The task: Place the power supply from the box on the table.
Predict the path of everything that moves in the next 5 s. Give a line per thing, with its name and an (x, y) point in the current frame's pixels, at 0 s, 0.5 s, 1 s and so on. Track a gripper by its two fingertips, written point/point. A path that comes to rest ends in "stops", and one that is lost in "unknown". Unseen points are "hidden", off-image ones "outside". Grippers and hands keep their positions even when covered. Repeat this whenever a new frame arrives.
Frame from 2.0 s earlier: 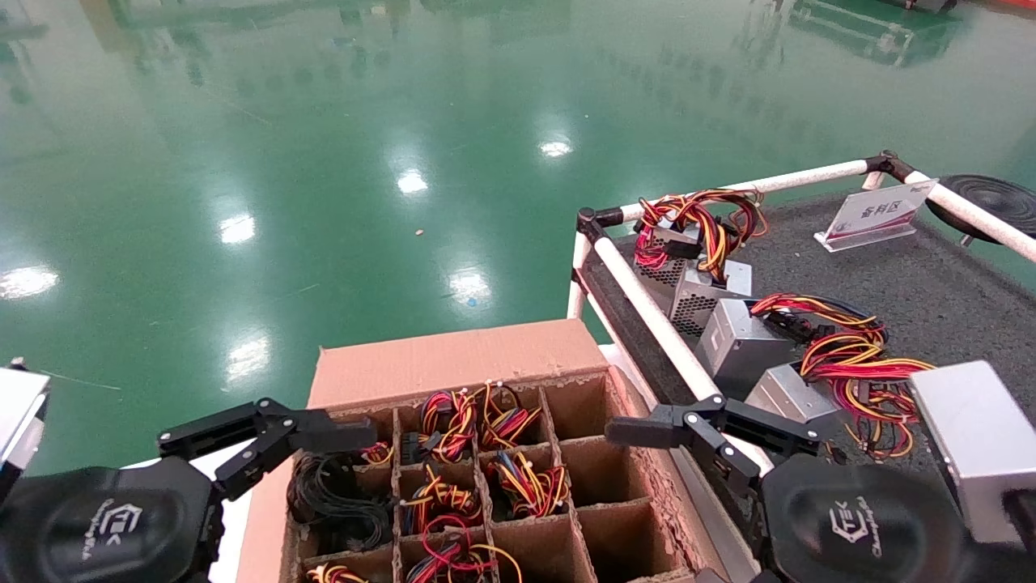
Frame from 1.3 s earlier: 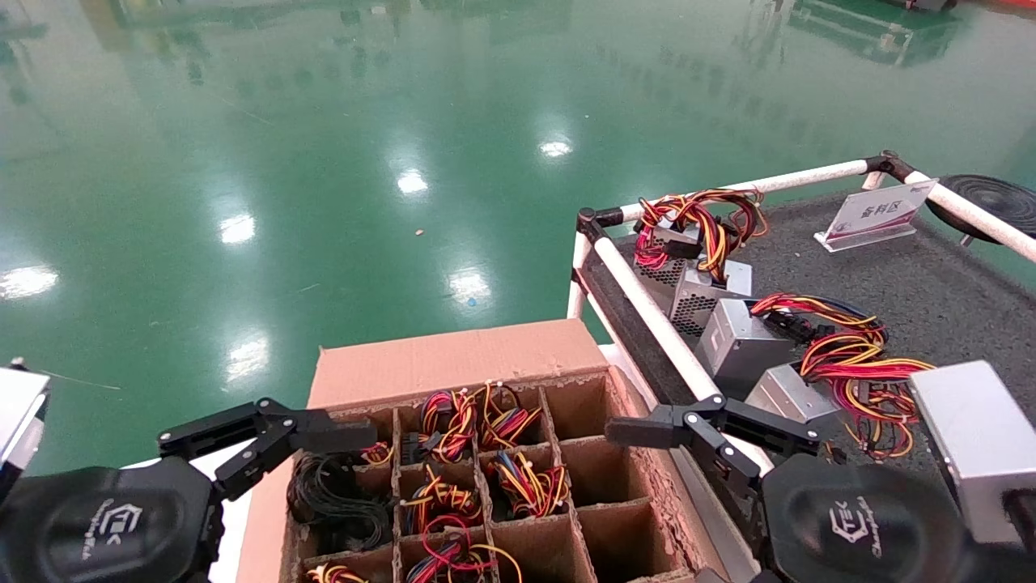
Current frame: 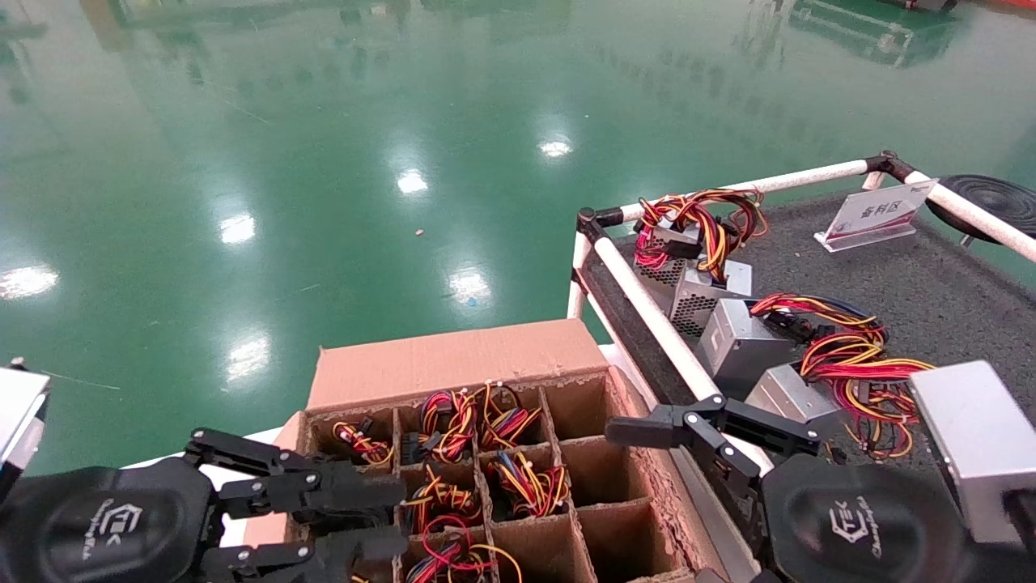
grey power supply with coloured cables: (524, 497) (524, 497) (524, 497) (524, 497) (524, 497) (524, 497) (524, 497) (522, 495) (523, 485) (530, 402) (561, 305)
left gripper: (405, 491)/(405, 544) (405, 490)/(405, 544) (405, 489)/(405, 544) (398, 471)/(393, 559) (384, 447)/(369, 576) (378, 437)/(358, 581) stops
right gripper: (607, 429)/(628, 581) (609, 448)/(624, 581) (611, 467)/(620, 581) (596, 483)/(587, 575) (561, 474)/(524, 557) (541, 468)/(497, 533) (530, 465)/(494, 506) (519, 465)/(501, 482) (513, 418)/(502, 431) (537, 294)/(527, 305) (592, 151)/(582, 159)

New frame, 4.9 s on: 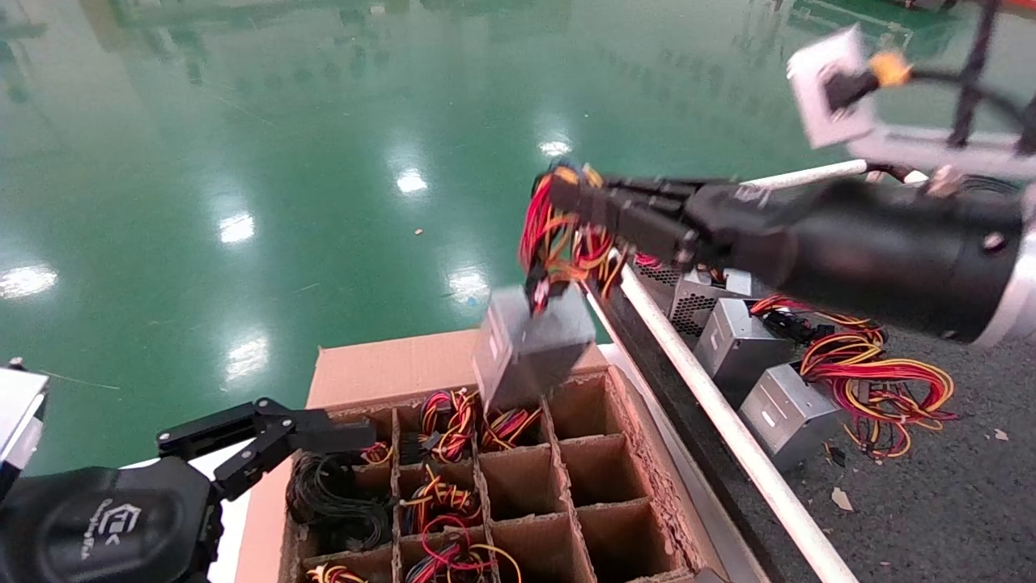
grey power supply with coloured cables: (537, 322) (656, 236) (760, 194) (826, 198) (861, 177) (840, 172) (855, 201) (823, 213) (792, 225) (766, 236) (760, 242)
right gripper: (562, 181)/(552, 191) (714, 30)/(703, 32) (891, 0)/(880, 0) (978, 0)/(967, 0) (970, 0)/(958, 0) (924, 18)/(915, 28) (916, 65)/(906, 73) (873, 86)/(864, 94) (831, 108)/(821, 115) (794, 128)/(784, 135) (781, 147)/(771, 153)

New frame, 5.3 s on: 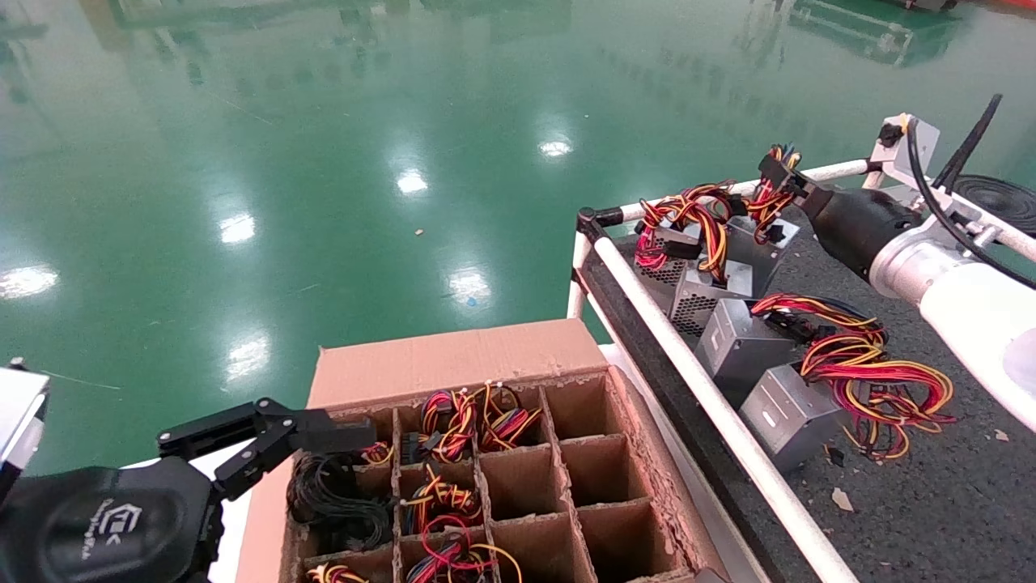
right gripper: (774, 159)/(762, 164) (787, 159)/(758, 159) (803, 183)/(758, 176) (813, 175)/(771, 164) (809, 192)/(769, 185) (807, 210)/(769, 205) (791, 179)/(750, 169) (713, 115)/(665, 103) (759, 99)/(702, 94) (737, 159)/(686, 196) (671, 270)/(633, 372)

